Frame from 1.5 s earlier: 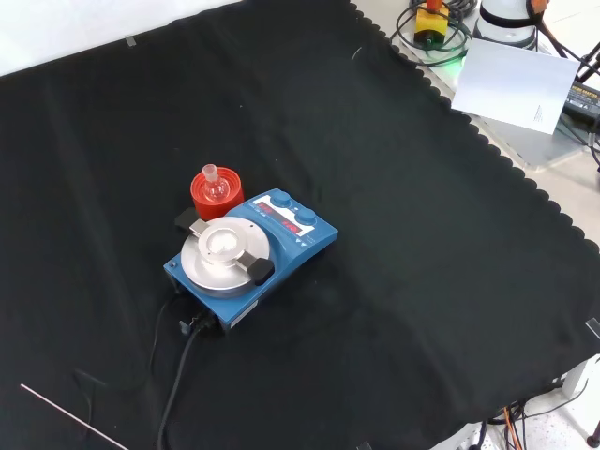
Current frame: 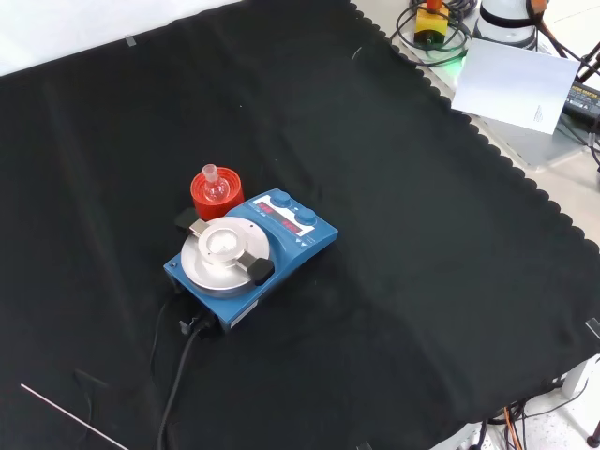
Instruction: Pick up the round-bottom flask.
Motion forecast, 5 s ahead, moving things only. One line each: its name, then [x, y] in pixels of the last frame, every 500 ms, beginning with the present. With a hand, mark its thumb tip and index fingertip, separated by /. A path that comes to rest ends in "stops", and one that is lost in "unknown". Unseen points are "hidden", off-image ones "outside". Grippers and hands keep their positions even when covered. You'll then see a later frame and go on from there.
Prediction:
white robot hand: outside outside [247, 52]/[197, 41] [236, 71]/[187, 64] [227, 108]/[182, 105] [224, 135]/[177, 133] [223, 146]/[175, 143] [224, 153]/[176, 151] [224, 160]/[178, 158] [226, 165]/[184, 164] [227, 166]/[187, 167]

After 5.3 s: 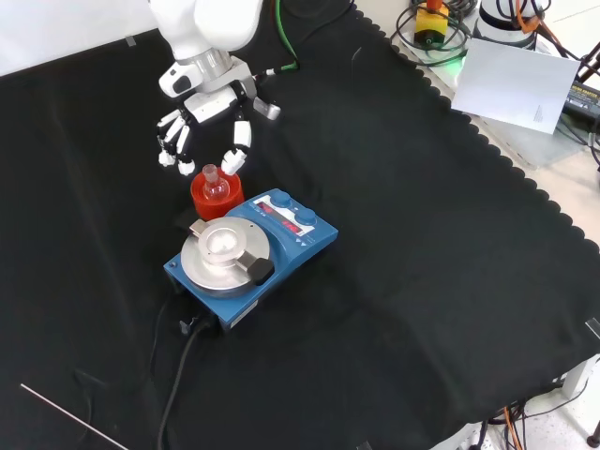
white robot hand: [227, 171]/[187, 172] [227, 173]/[191, 173] [225, 176]/[196, 175] [218, 179]/[203, 177] [215, 174]/[200, 170] [223, 173]/[194, 172] [226, 179]/[193, 179] [228, 185]/[193, 186] [229, 193]/[193, 195] [229, 199]/[194, 201] [229, 204]/[200, 205]

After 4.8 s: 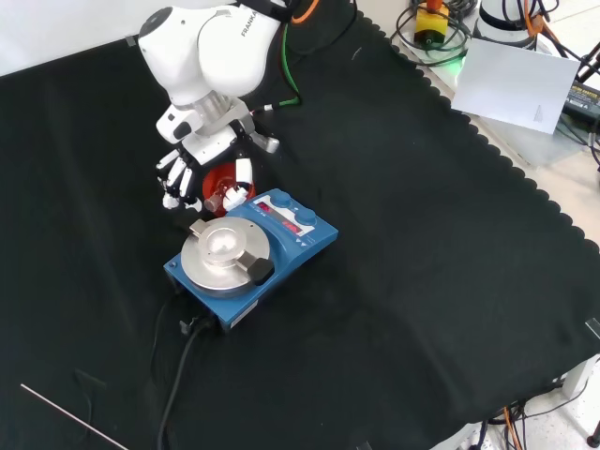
white robot hand: [229, 205]/[197, 207] [229, 203]/[205, 203] [230, 200]/[213, 199] [231, 194]/[208, 193] [233, 187]/[196, 186] [235, 180]/[183, 179] [242, 175]/[193, 174] [246, 171]/[204, 170] [244, 169]/[205, 168] [241, 170]/[206, 169] [239, 171]/[207, 170]

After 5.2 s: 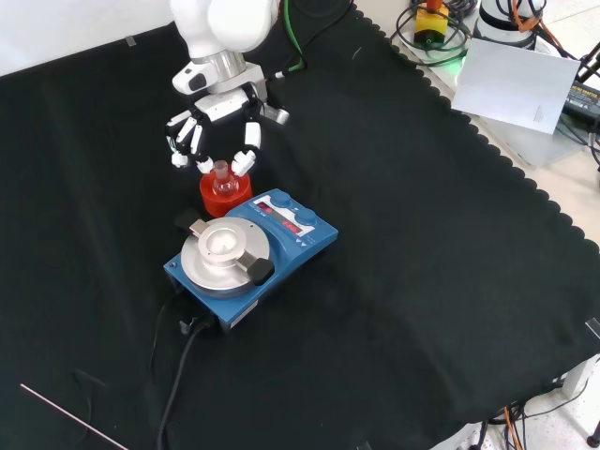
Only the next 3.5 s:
clear round-bottom flask: [224, 181] [224, 181] [224, 182] [220, 179] [216, 176] [215, 170] [211, 163] [210, 153]
white robot hand: [237, 172]/[207, 170] [235, 173]/[207, 172] [233, 175]/[208, 173] [230, 172]/[206, 169] [227, 169]/[204, 165] [227, 163]/[203, 158] [224, 156]/[201, 150] [223, 147]/[200, 139]

